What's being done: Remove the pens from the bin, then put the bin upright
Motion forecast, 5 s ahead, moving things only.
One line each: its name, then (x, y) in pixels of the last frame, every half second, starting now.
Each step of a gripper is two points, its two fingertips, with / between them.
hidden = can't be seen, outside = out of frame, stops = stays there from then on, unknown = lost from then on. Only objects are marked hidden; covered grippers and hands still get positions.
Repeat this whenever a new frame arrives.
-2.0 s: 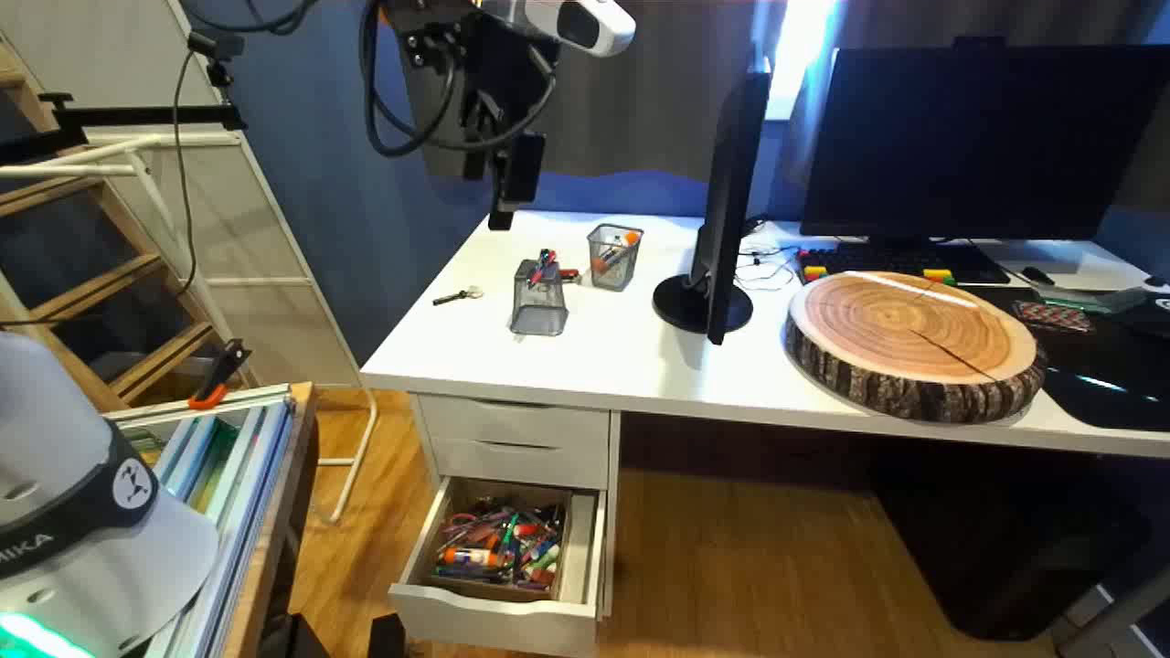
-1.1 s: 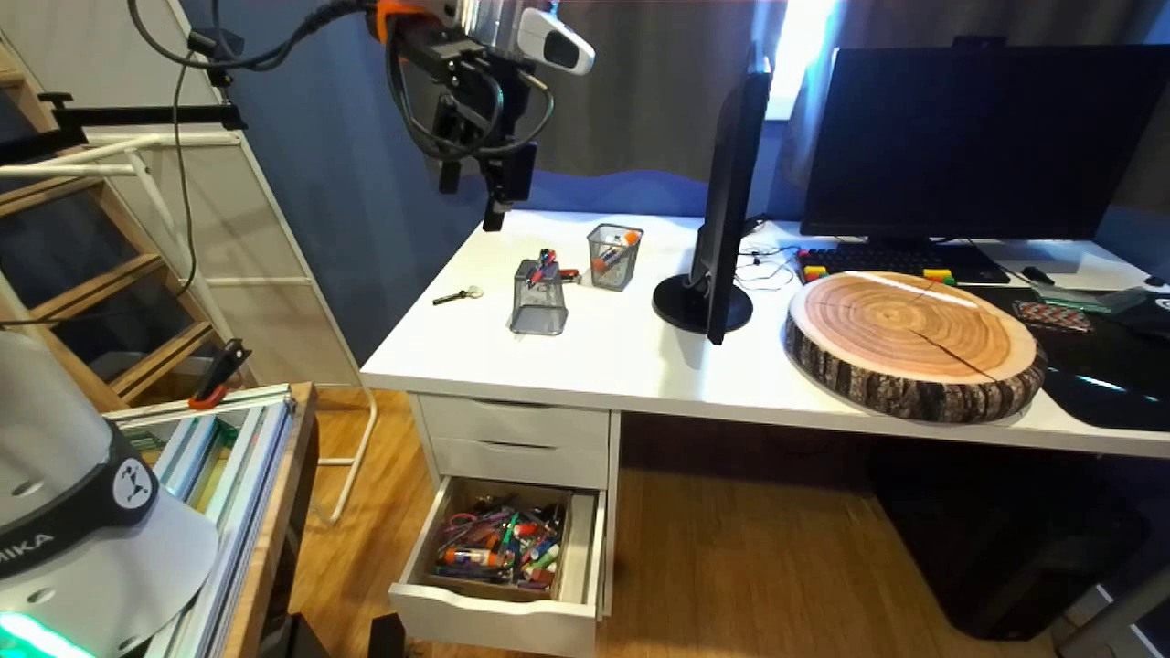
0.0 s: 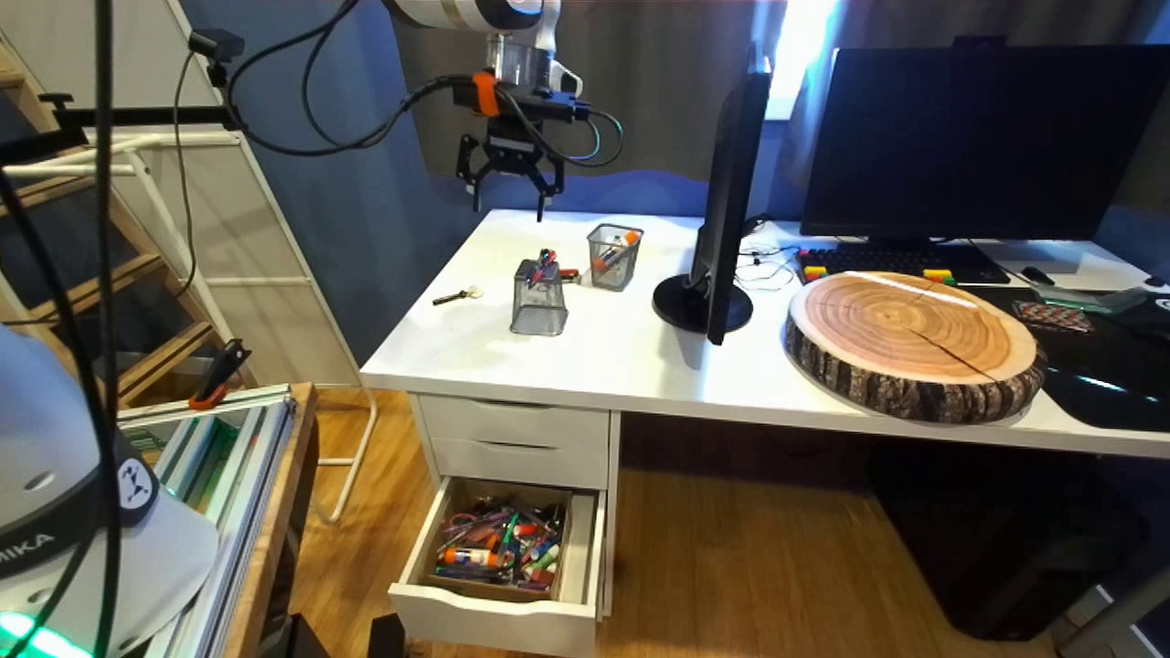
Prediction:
red pen: (537, 272) (537, 272) (537, 272) (537, 272) (537, 272) (537, 272) (539, 272) (544, 271) (546, 269) (557, 262) (580, 273)
dark blue pen: (545, 267) (545, 267) (545, 267) (545, 267) (545, 267) (545, 267) (545, 267) (548, 266) (551, 264) (562, 256) (584, 266)
gripper: (540, 220)/(483, 212) (543, 220)/(487, 212) (557, 232)/(504, 226) (562, 249)/(511, 244) (563, 262)/(516, 256) (554, 268)/(530, 264) (558, 268)/(528, 264) (552, 267)/(544, 266) (553, 265)/(546, 264) (562, 260)/(555, 259) (597, 266)/(590, 265)

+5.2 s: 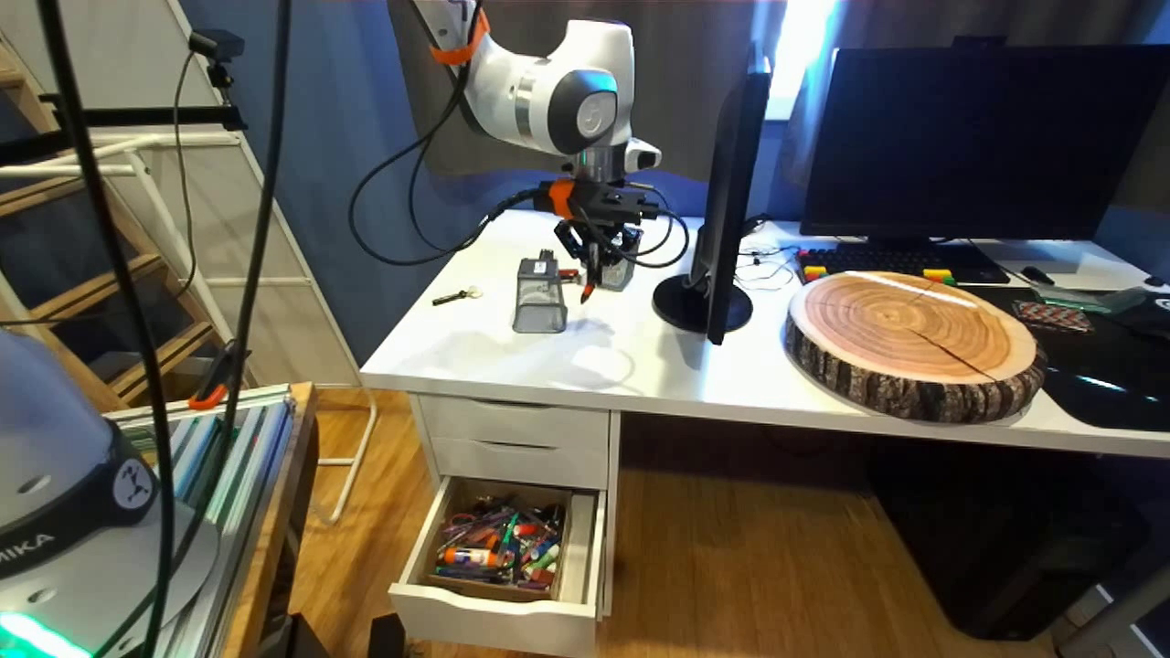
red pen: (590, 281) (593, 308) (596, 335) (598, 353) stops
dark blue pen: (594, 274) (589, 300) (585, 326) (581, 344) stops
gripper: (601, 281)/(594, 280) (594, 314)/(588, 312) (592, 331)/(585, 329) (608, 320)/(578, 311) (600, 292)/(565, 269) (582, 277)/(552, 252) (582, 273)/(549, 249) (563, 254)/(521, 237) (560, 257)/(514, 245) stops

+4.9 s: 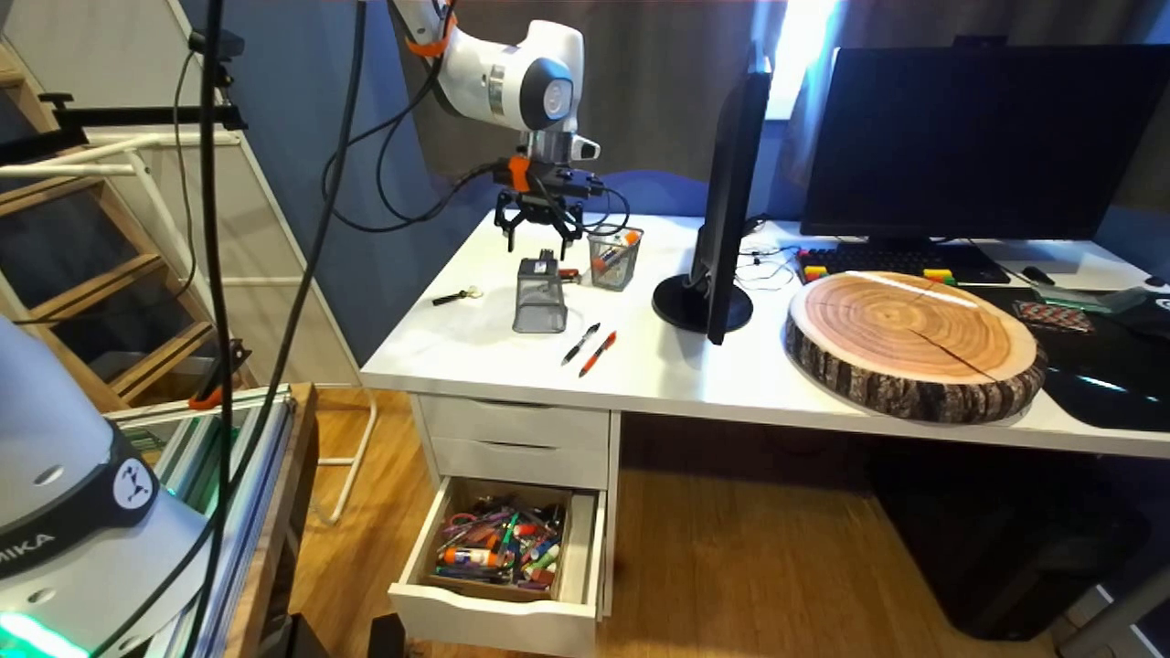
gray mesh bin: (539, 296) (539, 296) (544, 295) (548, 293) (548, 285) (538, 273) (507, 269) (502, 276) (517, 281) (521, 288) (522, 299)
gripper: (562, 259)/(515, 251) (565, 264)/(519, 260) (564, 270)/(518, 266) (563, 276)/(522, 273) (579, 267)/(541, 264) (560, 252)/(522, 248) (530, 251)/(492, 248) (524, 260)/(486, 257) (540, 265)/(502, 263) (547, 271)/(508, 264) (547, 290)/(499, 279)

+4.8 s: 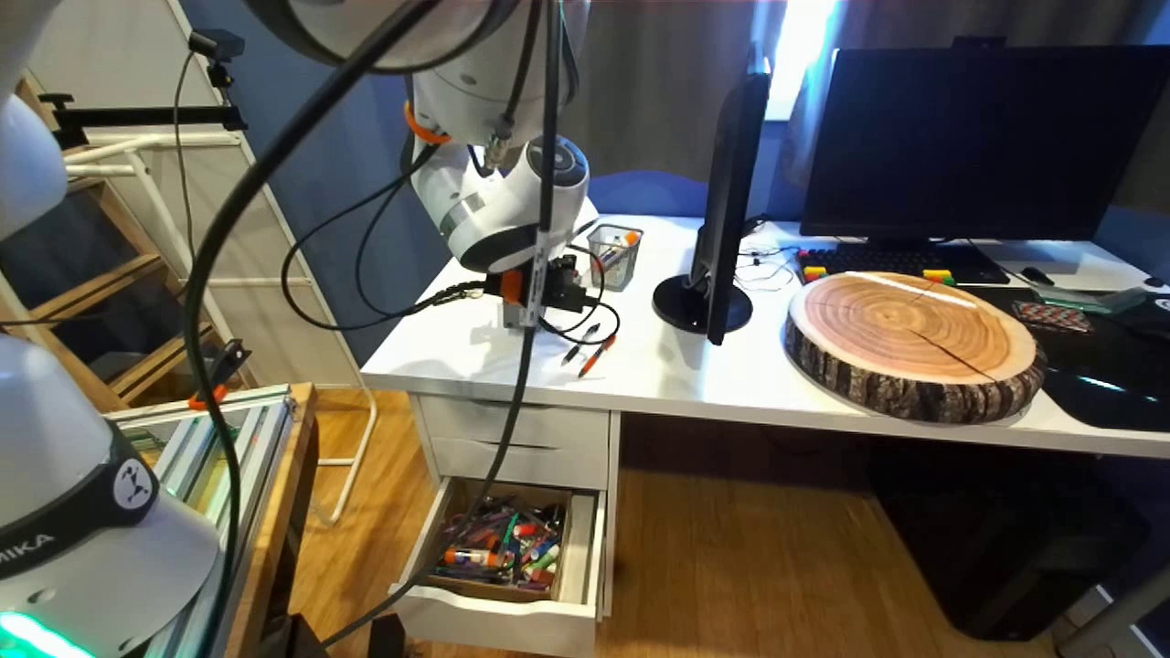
gripper: (549, 283)/(503, 274) (547, 284)/(499, 270) (548, 248)/(503, 231) (552, 251)/(513, 238) (534, 271)/(505, 260) (538, 266)/(517, 255) (535, 274)/(519, 266) (536, 280)/(524, 275) (538, 287)/(532, 285) (543, 264)/(542, 264) (549, 259)/(548, 258)

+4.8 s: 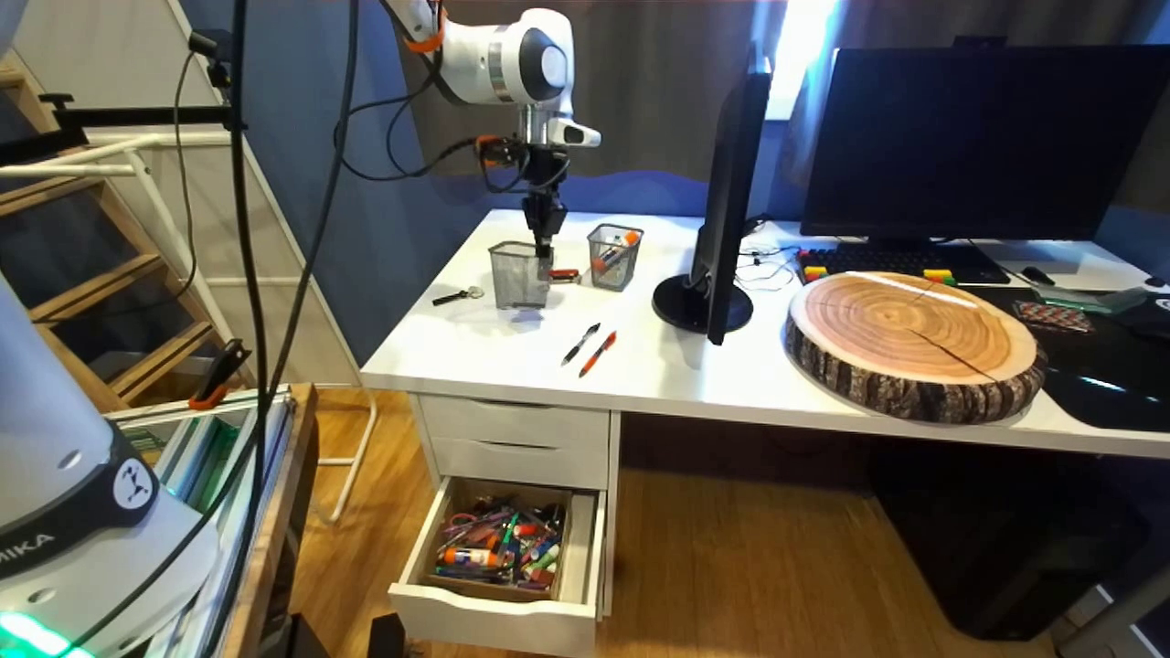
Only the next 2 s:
gripper: (546, 257)/(545, 256) (550, 265)/(548, 264) (547, 262)/(527, 251) (541, 223)/(501, 208) (530, 184)/(483, 177)

